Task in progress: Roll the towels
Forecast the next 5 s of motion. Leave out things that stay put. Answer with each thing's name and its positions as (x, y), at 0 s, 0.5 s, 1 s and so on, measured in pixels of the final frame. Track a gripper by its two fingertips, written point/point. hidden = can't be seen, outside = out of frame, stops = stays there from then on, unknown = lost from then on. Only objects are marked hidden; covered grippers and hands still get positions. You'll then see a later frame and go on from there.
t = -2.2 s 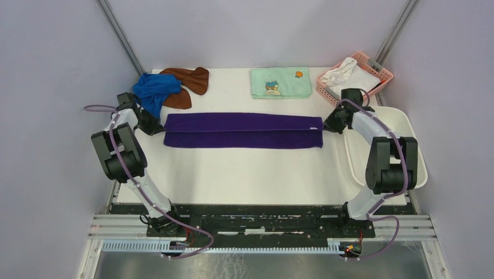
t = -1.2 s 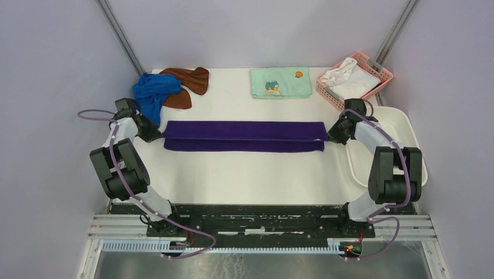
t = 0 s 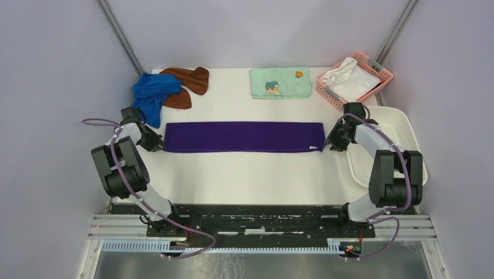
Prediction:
purple towel: (244, 137) (244, 137) (243, 139) (243, 141) (243, 141) (243, 141) (251, 141) (273, 140) (275, 140) (262, 141) (257, 142)
robot's left gripper: (162, 148)/(163, 146) (170, 132)/(176, 128) (172, 144)/(176, 140) (166, 140)/(178, 132) (165, 132)/(182, 125) (167, 132)/(184, 125) (167, 132)/(184, 126) (173, 135)/(190, 128) (186, 144)/(201, 137) (200, 148)/(211, 142) (210, 150)/(217, 146)
robot's right gripper: (326, 144)/(330, 148) (313, 140)/(319, 142) (312, 145)/(319, 149) (313, 140)/(328, 144) (315, 143)/(327, 144) (316, 145)/(319, 145) (315, 145)/(315, 145) (354, 115)/(354, 115) (315, 113)/(315, 113) (262, 124)/(262, 124) (245, 127)/(245, 127)

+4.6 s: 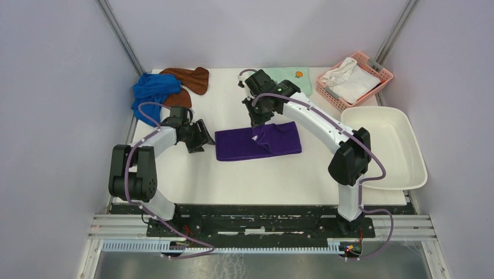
robot's left gripper: (205, 149)/(215, 143) (211, 150)/(217, 147) (214, 150)/(217, 149) (216, 151)/(217, 150) (216, 150)/(217, 150) (216, 150)/(217, 150) (216, 150)/(217, 150) (216, 150)/(217, 150) (202, 149)/(209, 146) (210, 125)/(223, 123) (217, 129)/(226, 129)
robot's right gripper: (254, 125)/(254, 125) (242, 129)/(242, 129) (235, 131)/(235, 131) (231, 134)/(231, 134) (226, 136)/(226, 136) (225, 142)/(225, 142) (225, 139)/(225, 139) (221, 143)/(222, 143) (218, 142)/(227, 139) (257, 134)/(268, 131) (267, 145)/(278, 142)

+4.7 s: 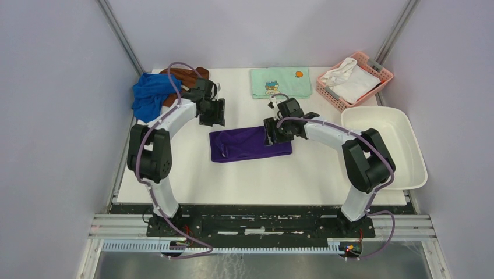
robot's left gripper: (214, 125)/(225, 125) (219, 132)/(226, 132) (223, 134)/(227, 134) (221, 133)/(221, 133) (212, 132)/(212, 132) (203, 134)/(211, 131) (213, 146)/(223, 141) (215, 152)/(220, 149) (213, 155)/(213, 155) (203, 166)/(211, 162) (211, 151)/(216, 149)
robot's right gripper: (265, 144)/(276, 141) (269, 146)/(279, 143) (269, 147)/(280, 144) (271, 150)/(281, 147) (271, 148)/(282, 147) (271, 148)/(282, 146) (271, 147)/(282, 145) (272, 148)/(282, 146) (273, 148)/(283, 146) (275, 146)/(286, 145) (272, 147)/(279, 147)

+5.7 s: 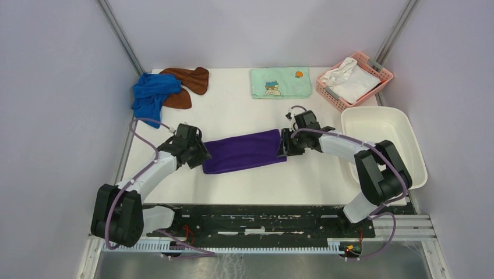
purple towel: (245, 152) (242, 150) (239, 148) (240, 148) (241, 148) (243, 143) stops
robot's left gripper: (202, 162)/(210, 157) (205, 146)/(209, 142) (210, 125)/(218, 120) (213, 113)/(227, 109) (214, 133)/(227, 129) (226, 122)/(239, 120) (240, 137)/(256, 143) (249, 164)/(261, 173) (248, 169)/(256, 175) (252, 171)/(254, 173) (257, 172)/(258, 173)
robot's right gripper: (277, 154)/(283, 154) (268, 136)/(274, 136) (270, 150)/(276, 151) (269, 152)/(277, 151) (269, 154)/(274, 153) (271, 155)/(277, 155) (278, 151)/(288, 150) (286, 154)/(296, 153) (284, 155)/(294, 154) (281, 158)/(291, 157) (275, 155)/(287, 157)

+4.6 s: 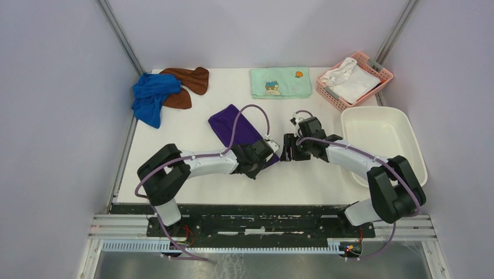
robot's left gripper: (252, 171)/(254, 173) (258, 172)/(259, 173) (259, 172)/(260, 172) (256, 170)/(262, 172) (258, 165)/(270, 174) (260, 167)/(269, 176) (264, 168)/(266, 171) (268, 171)/(268, 171) (265, 165)/(265, 165) stops
robot's right gripper: (281, 159)/(291, 158) (274, 154)/(285, 158) (272, 154)/(282, 160) (275, 156)/(278, 158) (278, 158)/(278, 158) (278, 155)/(278, 155) (279, 156)/(279, 156) (278, 154)/(280, 156) (277, 149)/(284, 152) (275, 152)/(281, 155) (271, 150)/(277, 153)

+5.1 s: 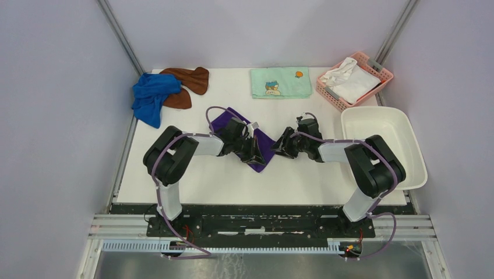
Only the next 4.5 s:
robot's left gripper: (265, 164)/(265, 164) (265, 164)/(265, 164) (260, 162)/(262, 162) (251, 161)/(254, 160) (248, 161)/(260, 165) (264, 162)/(274, 172) (263, 160)/(271, 170) (261, 158)/(267, 166) (259, 157)/(264, 162) (267, 164)/(268, 165)
robot's right gripper: (271, 148)/(276, 152) (274, 149)/(276, 151) (277, 151)/(277, 151) (278, 152)/(278, 152) (279, 152)/(279, 152) stops

